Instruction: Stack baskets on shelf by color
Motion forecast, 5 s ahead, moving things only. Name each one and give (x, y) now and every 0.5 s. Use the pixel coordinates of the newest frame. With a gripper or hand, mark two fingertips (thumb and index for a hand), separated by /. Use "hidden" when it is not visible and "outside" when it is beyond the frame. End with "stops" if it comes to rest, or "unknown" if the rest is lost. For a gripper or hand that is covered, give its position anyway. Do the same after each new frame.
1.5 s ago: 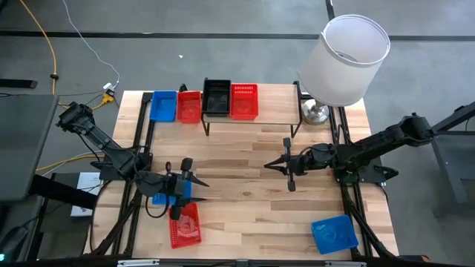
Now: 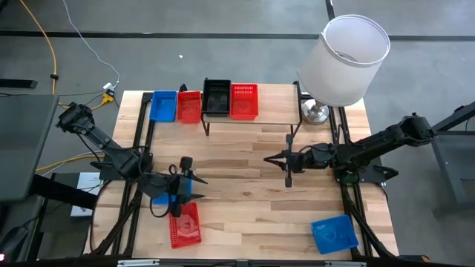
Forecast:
robot's left gripper: (208, 183)/(205, 195) (212, 170)/(212, 181) (211, 168)/(211, 179) (201, 167)/(201, 177) (201, 166)/(200, 177) (201, 166)/(200, 177) (201, 166)/(200, 177) (201, 166)/(200, 177) (201, 166)/(200, 177) (195, 181)/(193, 191) (180, 208)/(179, 217)
robot's right gripper: (264, 160)/(264, 160) (263, 153)/(263, 153) (263, 153)/(263, 153) (263, 153)/(263, 153) (263, 153)/(263, 153) (263, 145)/(263, 145) stops

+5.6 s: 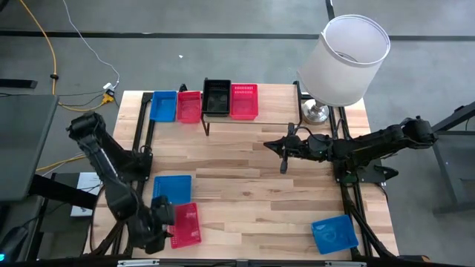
red plastic basket: (185, 225) (186, 224) (186, 224) (187, 224) (188, 224) (188, 222) (207, 221) (222, 139) (234, 96) (245, 86) (256, 84)
robot's left gripper: (173, 226)/(172, 236) (166, 219)/(161, 229) (171, 210)/(166, 217) (178, 215)/(170, 219) (180, 215)/(172, 218) (175, 218)/(174, 218) (195, 216)/(195, 216) (208, 133)/(208, 133) (221, 93)/(221, 93) (242, 79)/(242, 79) (244, 81)/(244, 81)

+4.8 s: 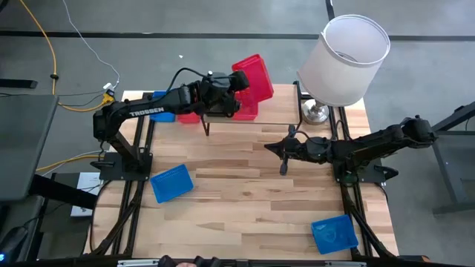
red plastic basket: (252, 79) (260, 90) (263, 95) (263, 98) (255, 90) (247, 96) (247, 102) (248, 105) (250, 109) stops
red plastic basket: (244, 102) (244, 102) (246, 103) (247, 105) (247, 106) (247, 106) (248, 108) (248, 110) stops
human hand: outside (206, 266)/(202, 260) (213, 265)/(206, 260) (217, 265)/(208, 261) (206, 265)/(198, 260) (203, 263)/(194, 257) (209, 263)/(200, 256) (214, 262)/(203, 255) (210, 262)/(198, 255) (201, 260)/(189, 255) outside
robot's left gripper: (240, 78)/(240, 78) (249, 87)/(249, 87) (253, 94)/(253, 94) (253, 105)/(253, 106) (247, 97)/(247, 97) (234, 95)/(234, 95) (236, 99)/(236, 99) (238, 99)/(237, 99) (241, 97)/(237, 98) (236, 81)/(233, 85) (226, 101)/(226, 101)
robot's right gripper: (264, 146)/(264, 146) (264, 150)/(264, 150) (265, 149)/(265, 149) (265, 149)/(265, 149) (265, 149)/(265, 149) (265, 148)/(265, 148) (265, 148)/(265, 148) (265, 148)/(265, 148) (265, 148)/(265, 148) (265, 147)/(265, 147) (273, 126)/(273, 126)

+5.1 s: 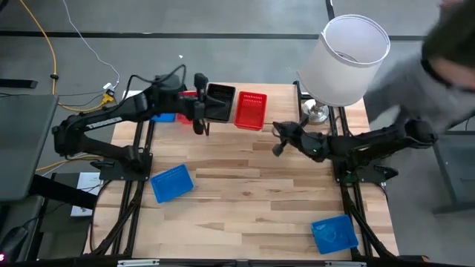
robot's left gripper: (225, 103)/(225, 103) (219, 126)/(219, 126) (218, 160)/(218, 160) (220, 173)/(220, 173) (221, 174)/(221, 174) (221, 170)/(221, 170) stops
robot's right gripper: (273, 122)/(273, 122) (272, 109)/(272, 109) (265, 106)/(265, 106) (262, 96)/(262, 96) (271, 98)/(271, 98) (261, 129)/(261, 129) (257, 123)/(257, 123) (253, 127)/(253, 127) (264, 105)/(264, 105) (261, 95)/(261, 95) (255, 92)/(255, 92)

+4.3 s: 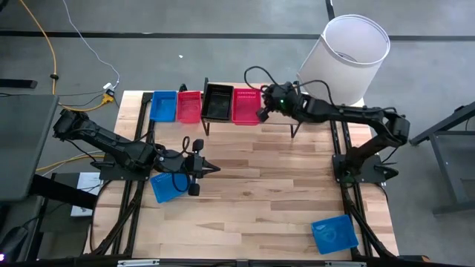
robot's right gripper: (261, 97)/(261, 97) (257, 93)/(257, 93) (264, 97)/(264, 97) (261, 120)/(261, 120) (255, 118)/(255, 118) (258, 118)/(258, 118) (251, 126)/(251, 126) (249, 121)/(249, 121) (249, 119)/(249, 119) (248, 119)/(248, 119) (263, 110)/(263, 110)

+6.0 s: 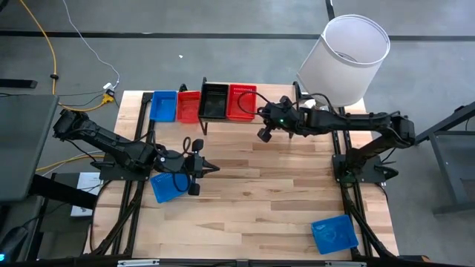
red plastic basket: (189, 107) (189, 107) (189, 107) (189, 107) (189, 107) (189, 107) (188, 106) (183, 100) (175, 86) (167, 72) (178, 71)
robot's left gripper: (220, 169)/(220, 169) (218, 149)/(218, 150) (185, 118)/(189, 126) (185, 120)/(186, 130) (184, 116)/(186, 126) (183, 114)/(185, 123) (184, 117)/(184, 121) (180, 118)/(180, 118) (172, 107)/(172, 107) (165, 92)/(165, 92) (176, 84)/(176, 84)
robot's right gripper: (260, 115)/(260, 115) (264, 121)/(264, 121) (266, 123)/(266, 123) (266, 122)/(266, 122) (265, 121)/(265, 121) (264, 121)/(264, 121) (264, 122)/(264, 122) (264, 122)/(264, 122) (263, 121)/(263, 121) (264, 121)/(264, 121) (273, 114)/(273, 114)

